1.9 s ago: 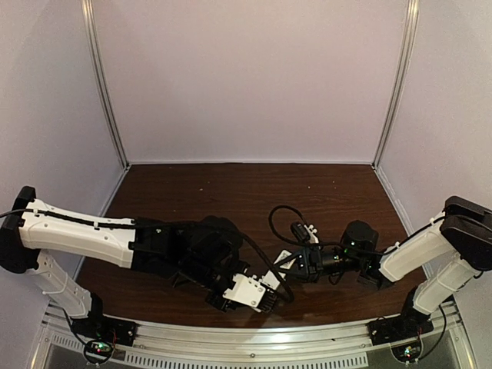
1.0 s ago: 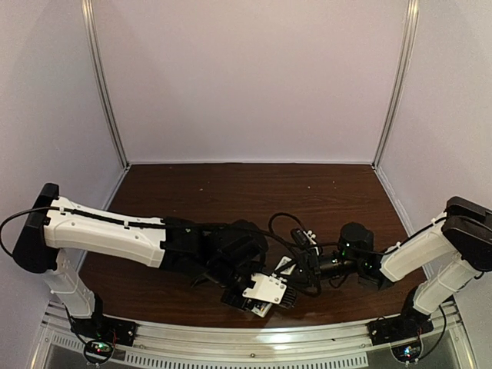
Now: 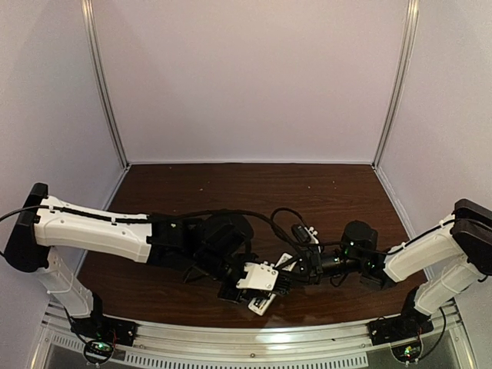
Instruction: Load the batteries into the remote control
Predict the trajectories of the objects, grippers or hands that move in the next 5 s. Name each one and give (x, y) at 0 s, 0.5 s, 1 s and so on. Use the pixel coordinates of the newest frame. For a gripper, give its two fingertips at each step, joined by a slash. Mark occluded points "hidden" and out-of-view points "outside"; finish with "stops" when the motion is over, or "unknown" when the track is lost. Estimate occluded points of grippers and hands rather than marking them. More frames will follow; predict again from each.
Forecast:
white remote control: (274, 284) (276, 271) (305, 242) (324, 244) (328, 244) (328, 246) (325, 251) (318, 252) (311, 253) stops
white battery cover: hidden (273, 280) (273, 280) (273, 280) (273, 280) (273, 280) (272, 272) (284, 250) (293, 257) (297, 261) (297, 261)
black and gold battery: (262, 299) (265, 285) (292, 253) (311, 253) (314, 252) (314, 254) (313, 260) (305, 259) (297, 261) hidden hidden
robot's left gripper: (269, 290)/(267, 297) (265, 260)/(260, 283) (248, 239)/(256, 272) (268, 263)/(271, 281) (273, 273)/(275, 286) (273, 278)/(274, 285) (270, 269)/(271, 276) (282, 246)/(285, 253) (290, 254)/(293, 261) stops
robot's right gripper: (274, 271)/(275, 274) (278, 259)/(278, 261) (311, 228)/(312, 230) (328, 233)/(330, 236) (332, 233)/(333, 235) (332, 234)/(333, 237) (331, 241)/(332, 244) (323, 241)/(324, 244) (316, 242)/(317, 245) stops

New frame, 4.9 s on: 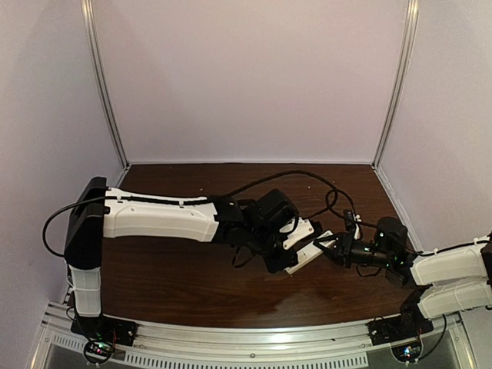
white remote control: (311, 253) (310, 252) (310, 252) (309, 253) (307, 253) (299, 257) (292, 262) (288, 263) (286, 265) (283, 269) (281, 273)
white battery cover: (297, 261) (297, 261) (298, 262) (296, 262) (293, 263) (286, 270) (281, 276) (278, 277) (276, 279) (274, 283) (271, 287)
robot's left gripper: (292, 257)/(295, 263) (291, 254)/(294, 261) (293, 258)/(295, 261) (292, 256)/(297, 264) (286, 234)/(292, 249) (263, 266)/(259, 288) (270, 281)/(263, 300) (272, 281)/(266, 296) (272, 286)/(269, 294) (271, 289)/(268, 296) (267, 294)/(263, 302)
robot's right gripper: (314, 242)/(315, 245) (314, 242)/(315, 245) (314, 242)/(315, 245) (314, 244)/(315, 246) (314, 243)/(315, 246) (306, 245)/(307, 248) (293, 252)/(293, 254) (291, 251)/(291, 254) (289, 253)/(289, 256) (286, 256)/(286, 259) (280, 263)/(280, 266)

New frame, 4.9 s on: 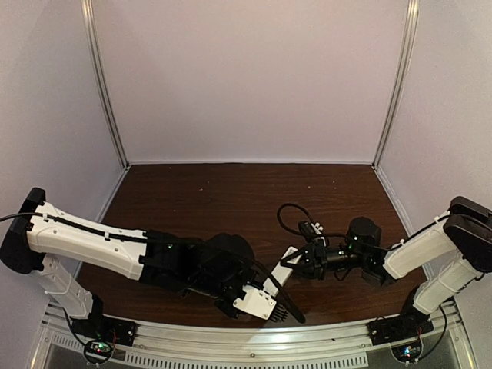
white remote control: (280, 275) (285, 256) (291, 241) (294, 236) (295, 235) (297, 233) (290, 226) (298, 221) (294, 219) (286, 228) (284, 254)
white battery cover: (271, 290) (275, 270) (277, 255) hidden hidden hidden hidden hidden hidden hidden hidden
robot's left gripper: (267, 294)/(264, 301) (270, 268)/(264, 292) (263, 225)/(278, 266) (288, 221)/(309, 250) (293, 227)/(305, 242) (294, 228)/(304, 239) (287, 224)/(295, 235) (300, 215)/(304, 228) (293, 212)/(296, 221) (233, 174)/(249, 192) (179, 183)/(205, 187)
robot's right gripper: (280, 263)/(280, 266) (287, 249)/(287, 251) (295, 233)/(296, 235) (299, 224)/(300, 226) (301, 225)/(302, 226) (301, 224)/(303, 225) (305, 209)/(310, 212) (314, 202)/(307, 194) (304, 196)/(302, 190) (282, 210)/(287, 207) (268, 244)/(276, 238)

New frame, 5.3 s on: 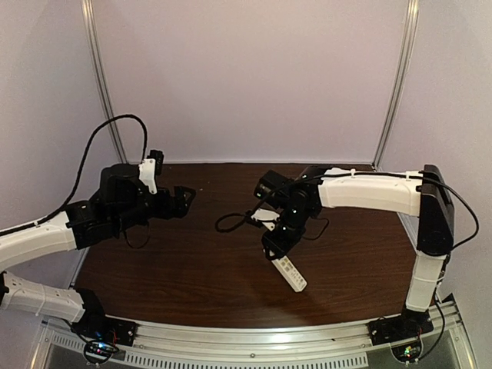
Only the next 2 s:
robot's left gripper: (167, 191)/(195, 192) (163, 200)/(190, 202) (162, 201)/(189, 203) (164, 196)/(192, 198) (170, 165)/(199, 167)
robot's right gripper: (270, 258)/(277, 251) (265, 265)/(273, 257) (262, 271)/(270, 261) (251, 269)/(266, 253) (279, 211)/(304, 201)

